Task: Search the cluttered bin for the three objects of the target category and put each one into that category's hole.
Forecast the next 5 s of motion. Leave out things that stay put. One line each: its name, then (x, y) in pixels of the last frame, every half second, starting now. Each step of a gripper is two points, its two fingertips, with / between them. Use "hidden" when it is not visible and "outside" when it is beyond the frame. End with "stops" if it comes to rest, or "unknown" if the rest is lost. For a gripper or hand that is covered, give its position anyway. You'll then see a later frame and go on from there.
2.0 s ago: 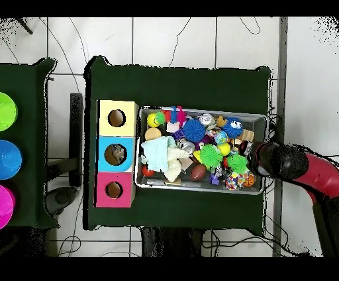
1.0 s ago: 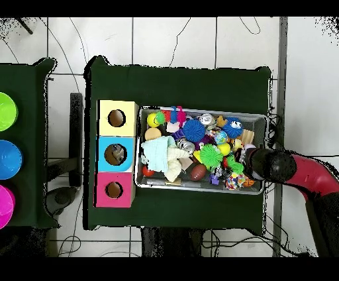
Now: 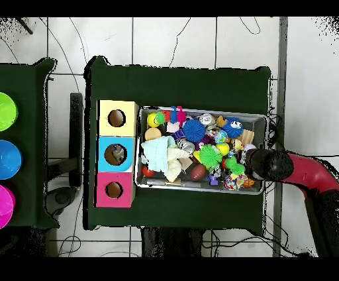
green spiky ball with eyes: (235, 165) (236, 167) (236, 168) (236, 173) (227, 168) (206, 152) (189, 142) (169, 143) (170, 141) stops
blue bowl: (4, 160) (4, 160) (4, 160) (4, 160) (2, 157) (1, 157) (1, 156) (0, 153) hidden hidden hidden
gripper: (239, 156)/(249, 157) (245, 160)/(245, 160) (246, 161)/(246, 161) (244, 168)/(244, 168) (234, 161)/(234, 161) (213, 140)/(213, 140) (193, 133)/(195, 135) (187, 133)/(196, 138) (201, 139)/(210, 144) (224, 144)/(234, 149) (234, 149)/(244, 153)

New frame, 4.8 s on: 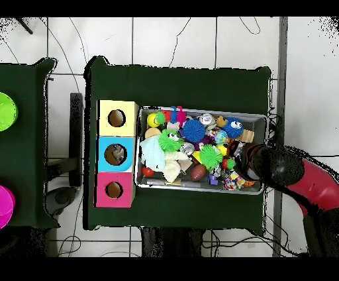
gripper: (231, 146)/(241, 151) (232, 150)/(242, 153) (228, 156)/(238, 159) (237, 154)/(247, 157) (239, 140)/(249, 143) (230, 137)/(239, 139) (233, 141)/(243, 143) (240, 147)/(250, 149) (239, 147)/(249, 150) (239, 146)/(249, 149) (239, 149)/(249, 152)

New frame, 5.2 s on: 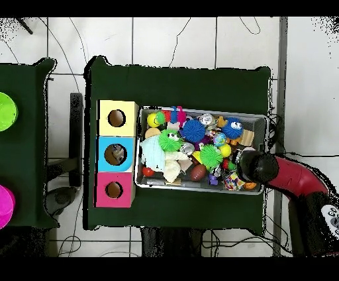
polka-dot cloth: (235, 180) (234, 181) (234, 181) (235, 180) (235, 180) (234, 181) (232, 180) (231, 176) (228, 173) (222, 170) (217, 167)
green spiky ball: (211, 156) (211, 156) (211, 156) (211, 156) (211, 156) (210, 156) (210, 154) (208, 154) (207, 152) (203, 151) (200, 149)
yellow ball: (225, 151) (225, 151) (225, 151) (225, 150) (224, 149) (223, 149) (222, 146) (220, 144) (218, 143) hidden hidden
globe ball: (219, 139) (219, 139) (219, 139) (219, 139) (219, 138) (220, 137) (221, 135) (221, 133) (219, 132) (218, 130) (218, 129)
crushed silver can: (237, 160) (236, 163) (235, 164) (236, 160) (234, 157) (233, 156) (231, 153) (229, 150) (226, 148) (220, 145) (215, 142)
gripper: (239, 156)/(249, 159) (241, 171)/(251, 175) (239, 175)/(248, 179) (241, 166)/(249, 171) (239, 160)/(245, 166) (231, 161)/(236, 167) (229, 159)/(233, 165) (225, 154)/(229, 160) (222, 153)/(226, 158) (216, 150)/(219, 155) (210, 145)/(213, 150)

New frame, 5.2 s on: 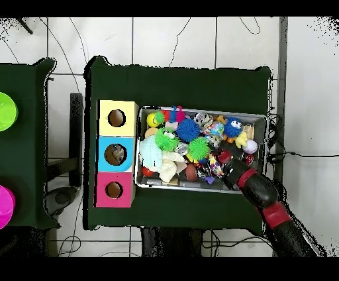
polka-dot cloth: (216, 166) (215, 166) (215, 166) (215, 176) (207, 188) (193, 195) (183, 193) (201, 183) (208, 175) (201, 172) (203, 171)
green spiky ball: (199, 148) (199, 148) (199, 148) (196, 154) (201, 160) (212, 166) stops
yellow ball: hidden hidden hidden (225, 160) (227, 166) (230, 176) (225, 178) (225, 178) (225, 178) (225, 178) hidden
globe ball: (217, 128) (217, 128) (217, 128) (218, 139) (222, 152) (228, 159) (233, 164) stops
crushed silver can: (213, 142) (213, 142) (213, 142) (211, 151) (202, 163) (190, 172) (177, 171) (191, 164) (197, 154) (190, 148) (197, 146)
gripper: (209, 145)/(211, 149) (209, 147)/(210, 148) (209, 147)/(211, 148) (210, 158)/(212, 159) (206, 180)/(209, 181) (191, 186)/(195, 187) (176, 183)/(180, 186) (196, 175)/(200, 178) (203, 168)/(207, 171) (190, 161)/(194, 164) (195, 158)/(199, 162)

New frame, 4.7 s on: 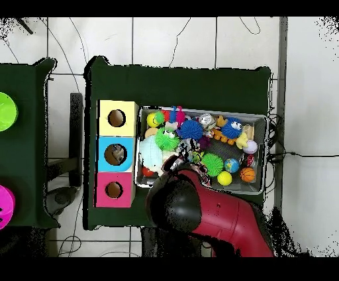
polka-dot cloth: (197, 170) (206, 172) (213, 173) (211, 172) (208, 169) (225, 168) (212, 169) (201, 171) (198, 168) stops
crushed silver can: (188, 147) (203, 146) (214, 146) (212, 148) (210, 145) (226, 146) (216, 146) (208, 145) (219, 148) (222, 148) (222, 148)
gripper: (189, 160)/(193, 164) (203, 156)/(206, 159) (213, 159)/(216, 162) (211, 159)/(213, 162) (209, 155)/(212, 159) (223, 157)/(226, 161) (215, 157)/(217, 160) (209, 156)/(212, 161) (208, 154)/(215, 163) (211, 151)/(218, 160) (231, 147)/(238, 157)

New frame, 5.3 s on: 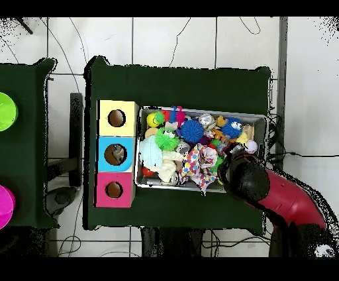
gripper: (238, 146)/(245, 154) (229, 131)/(238, 137) (226, 118)/(235, 122) (237, 123)/(246, 128) (239, 135)/(248, 140) (236, 145)/(245, 151) (233, 149)/(242, 153) (233, 148)/(242, 153) (232, 147)/(241, 152) (227, 144)/(235, 149) (220, 142)/(228, 148)

